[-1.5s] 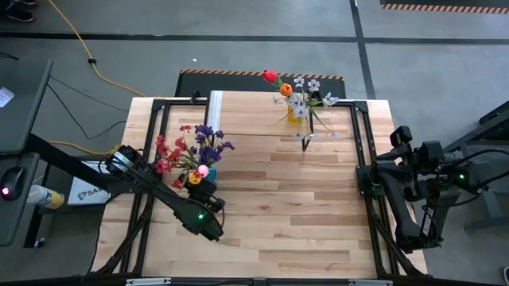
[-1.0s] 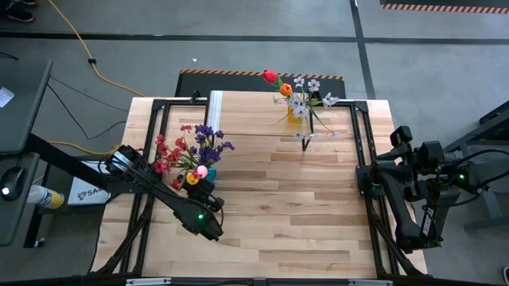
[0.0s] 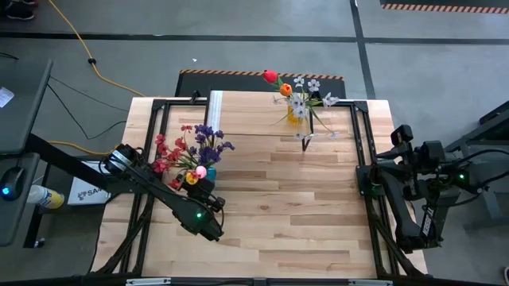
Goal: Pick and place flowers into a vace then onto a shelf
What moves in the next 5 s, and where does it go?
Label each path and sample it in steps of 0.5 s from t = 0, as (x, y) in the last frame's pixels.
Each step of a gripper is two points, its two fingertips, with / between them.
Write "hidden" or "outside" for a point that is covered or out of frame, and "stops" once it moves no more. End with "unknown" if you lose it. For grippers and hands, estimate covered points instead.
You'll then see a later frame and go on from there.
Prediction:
robot's left gripper: (204, 180)/(204, 180) (203, 181)/(208, 184) (204, 182)/(209, 185) (199, 186)/(209, 192) (197, 183)/(212, 194) (202, 178)/(216, 192) (202, 178)/(216, 192) (202, 178)/(216, 192) (201, 176)/(215, 189) stops

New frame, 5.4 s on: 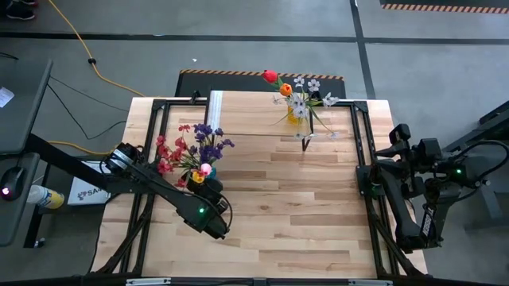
blue vase with flowers: (197, 159) (196, 157) (196, 157) (196, 156) (197, 154) (198, 150) stops
robot's left gripper: (205, 177)/(214, 185) (202, 172)/(212, 180) (202, 173)/(212, 181) (203, 173)/(211, 179) (204, 174)/(211, 178) (207, 170)/(209, 171) (210, 177)/(211, 178) (209, 192)/(211, 193) (203, 211)/(205, 211) (205, 211)/(207, 211) (202, 208)/(213, 212)

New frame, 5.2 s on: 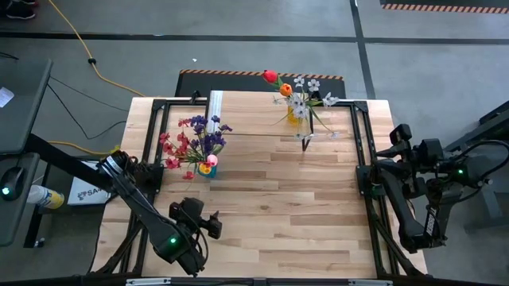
robot's left gripper: (200, 204)/(218, 211) (206, 194)/(223, 203) (208, 181)/(225, 188) (204, 176)/(220, 184) (198, 171)/(215, 179) (199, 164)/(217, 170) (202, 159)/(219, 164) (205, 158)/(222, 164) (206, 157)/(222, 163) (204, 153)/(222, 157) (204, 153)/(221, 157)

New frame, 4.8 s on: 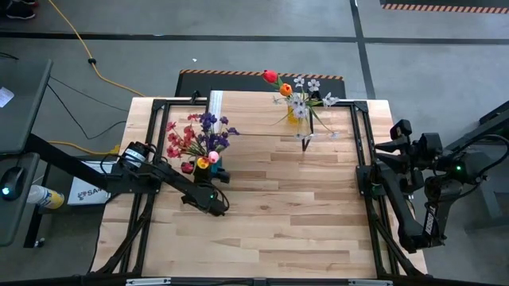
blue vase with flowers: (203, 144) (203, 143) (204, 142) (206, 144) (207, 145) (202, 122) (199, 92) (205, 80) (214, 79) (220, 81) (224, 81)
robot's left gripper: (204, 153)/(221, 157) (208, 154)/(220, 157) (208, 154)/(219, 156) (210, 160)/(221, 162) (215, 162)/(227, 165) (216, 145)/(228, 147) (210, 109)/(223, 109) (212, 98)/(225, 96) (221, 101)/(232, 99) (223, 100)/(235, 98) (224, 100)/(237, 98)

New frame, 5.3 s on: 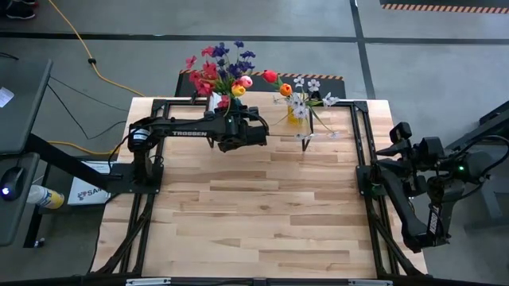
robot's left gripper: (224, 100)/(237, 98) (224, 100)/(238, 98) (221, 100)/(242, 98) (224, 104)/(245, 103) (226, 108)/(248, 110) (229, 118)/(251, 124) (230, 149)/(251, 164) (219, 174)/(237, 195) (200, 164)/(218, 177) (191, 158)/(207, 168) (182, 143)/(195, 153)
robot's right gripper: (377, 161)/(375, 154) (377, 160)/(375, 153) (377, 160)/(375, 153) (377, 160)/(375, 153) (377, 161)/(375, 154) (377, 161)/(375, 154) (377, 162)/(375, 155) (377, 158)/(375, 151) (377, 149)/(376, 142) (369, 143)/(369, 138) (370, 128)/(372, 123)

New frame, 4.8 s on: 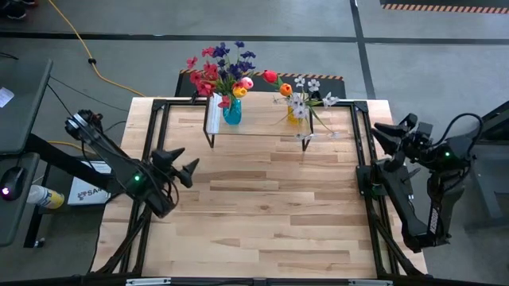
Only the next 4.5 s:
robot's left gripper: (185, 150)/(200, 160) (176, 137)/(190, 144) (179, 137)/(192, 143) (180, 135)/(194, 139) (178, 132)/(193, 136) (184, 133)/(198, 139) (184, 132)/(199, 139) (186, 130)/(200, 138) (188, 132)/(202, 140) (175, 126)/(190, 131)
robot's right gripper: (371, 129)/(373, 124) (365, 116)/(367, 111) (353, 106)/(355, 102) (354, 116)/(355, 111) (368, 138)/(369, 132) (366, 145)/(368, 139) (353, 131)/(354, 126) (342, 140)/(341, 136) (329, 149)/(328, 144) (329, 151)/(328, 146)

